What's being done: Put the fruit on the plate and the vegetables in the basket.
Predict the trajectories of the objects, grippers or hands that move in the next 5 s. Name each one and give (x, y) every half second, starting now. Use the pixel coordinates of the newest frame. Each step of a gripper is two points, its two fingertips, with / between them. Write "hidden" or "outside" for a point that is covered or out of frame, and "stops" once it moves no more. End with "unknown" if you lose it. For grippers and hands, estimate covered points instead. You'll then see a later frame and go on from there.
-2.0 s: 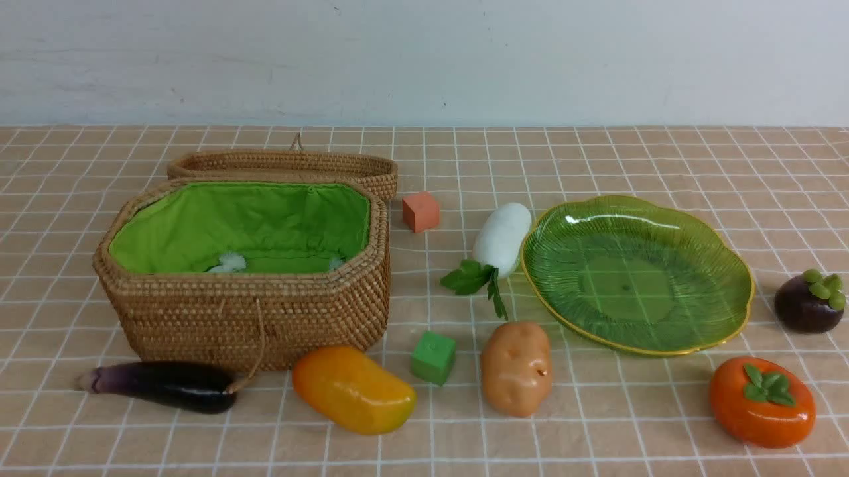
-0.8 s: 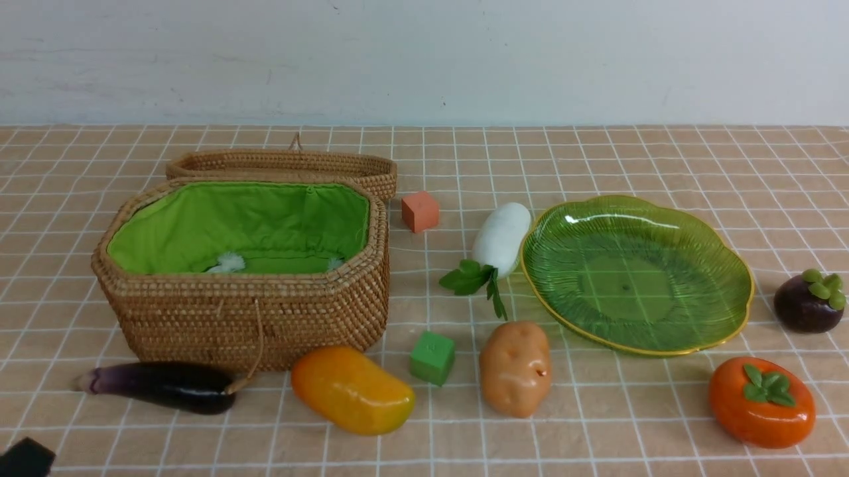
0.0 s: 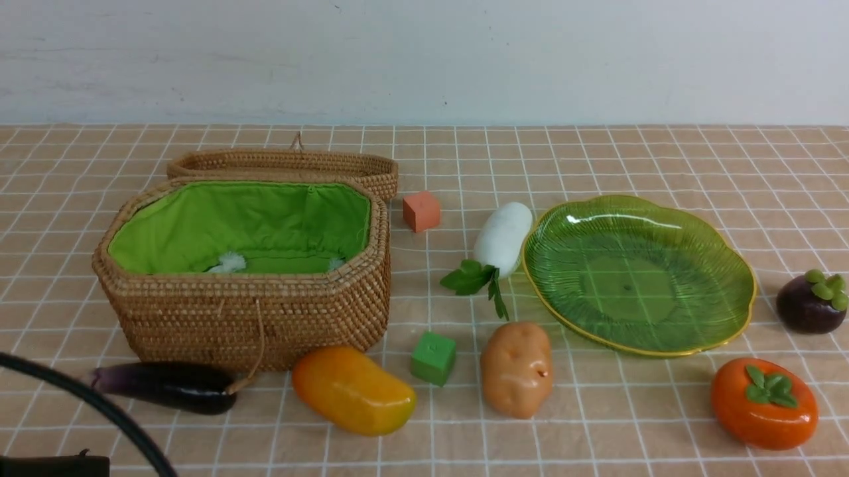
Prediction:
purple eggplant: (162, 386) (162, 386) (162, 386) (162, 386) (162, 386) (164, 387) (167, 404) (155, 395) (202, 202) (265, 190) (279, 231)
robot's left gripper: (94, 476)/(94, 476) (124, 394)/(124, 394) (50, 392)/(50, 392) (74, 368)/(79, 399) (99, 353)/(103, 411) (101, 368)/(98, 410) (86, 411)/(78, 439) (69, 399)/(62, 429) (127, 213)/(138, 247) (203, 200)/(211, 229) (196, 213)/(233, 258)

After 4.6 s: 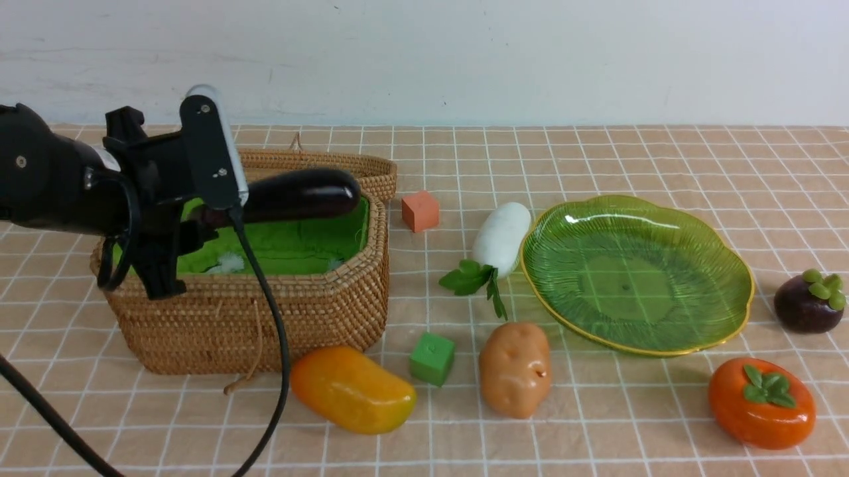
purple eggplant: (277, 199) (279, 239) (281, 270) hidden (281, 270) (281, 270) (281, 270) (281, 270) (281, 270) hidden (281, 270)
yellow-orange mango: (353, 390) (353, 390) (353, 390) (353, 390) (346, 396) (404, 365) (510, 307) (599, 263) (625, 271) (638, 278) (643, 282)
robot's left gripper: (200, 195)/(210, 237) (220, 230)/(253, 261) (361, 401)/(357, 456) (380, 360)/(368, 430) (389, 377)/(369, 440) (360, 378)/(349, 436) (450, 320)/(456, 389) (645, 222)/(667, 274) (636, 229)/(666, 283) (590, 244)/(619, 261) (501, 324)/(534, 347)

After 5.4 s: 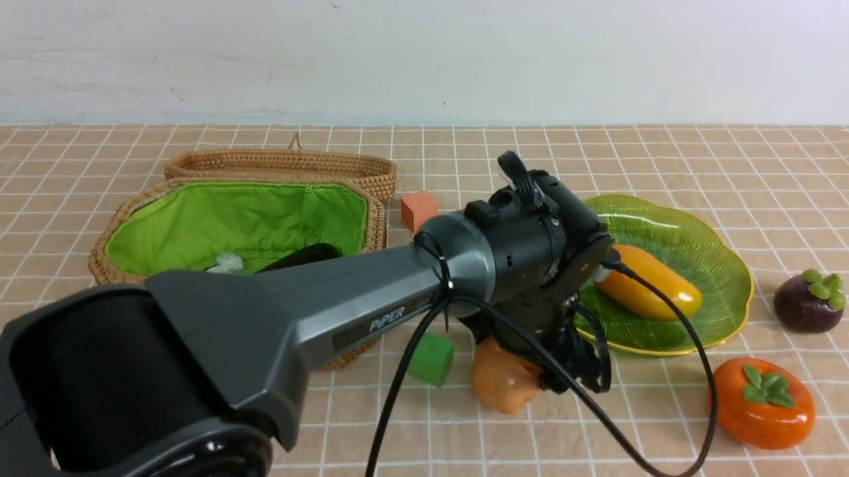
brown potato: (508, 367) (440, 255) (300, 212) (231, 232) (231, 251) hidden hidden (228, 254) stops
white radish with green leaves: hidden (496, 248) (496, 248) (496, 248) (496, 248) (496, 248) (495, 247) (494, 247) (492, 240) (491, 235) (489, 226)
robot's left gripper: (489, 339)/(543, 380) (497, 277)/(556, 327) (252, 160)/(279, 217) (220, 175)/(256, 230) (371, 212)/(388, 222) (479, 210)/(521, 230) (476, 227)/(515, 246) (472, 245)/(508, 264) (464, 245)/(492, 262) (458, 251)/(491, 271) (448, 256)/(485, 277)

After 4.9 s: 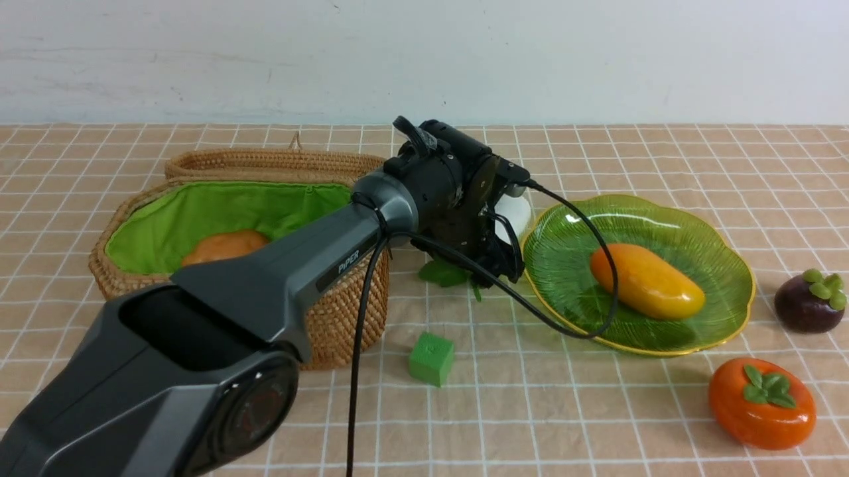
white radish with green leaves: (490, 232) (485, 200) (453, 158) (374, 160) (289, 251) (255, 288) stops
orange persimmon: (761, 401) (761, 401) (761, 401) (761, 401) (761, 401) (761, 401) (761, 401) (759, 404) (746, 419) (756, 301) (729, 242)
robot's left gripper: (447, 256)/(487, 279) (456, 262)/(456, 262) (443, 168)/(443, 168) (209, 186)/(209, 186) (193, 200)/(202, 215) (218, 189)/(273, 221) (224, 426)/(224, 426) (173, 394)/(173, 394) (173, 376)/(173, 376) (163, 332)/(163, 332) (161, 325)/(161, 325)
robot's right gripper: outside outside outside outside outside (816, 336)/(832, 326) (829, 390)/outside (753, 374)/(814, 407) (711, 390)/(757, 418) (738, 303)/(785, 325) (685, 225)/(727, 235)

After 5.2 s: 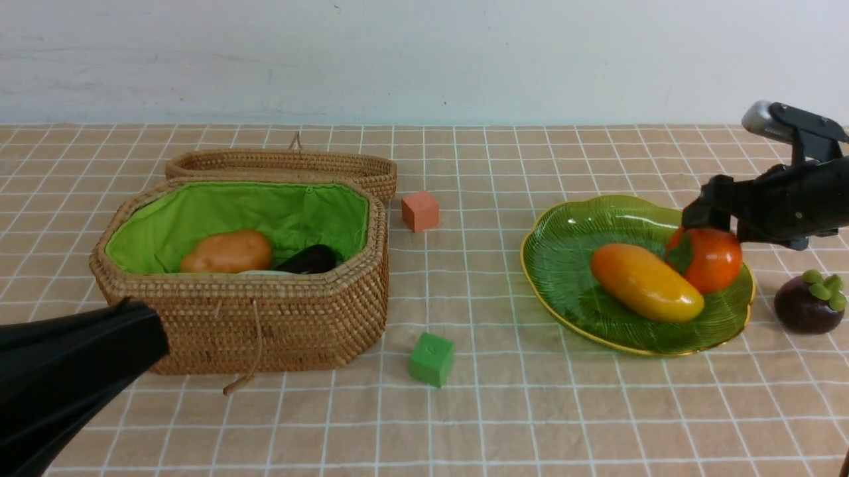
orange persimmon: (704, 257) (711, 273) stops
dark purple mangosteen: (809, 302) (809, 302) (818, 297) (786, 274) (608, 243) (593, 250) (613, 228) stops
robot's left gripper: (161, 325)/(161, 325) (161, 325)/(161, 325) (160, 325)/(161, 325) (160, 326)/(161, 326) (163, 333)/(163, 334) (159, 329)/(161, 330) (69, 475)/(69, 475) outside outside stops
robot's right gripper: (679, 223)/(730, 234) (819, 258)/outside (778, 311)/(840, 324) (790, 250)/outside (580, 252)/(628, 248) (623, 195)/(674, 186) outside outside outside outside outside

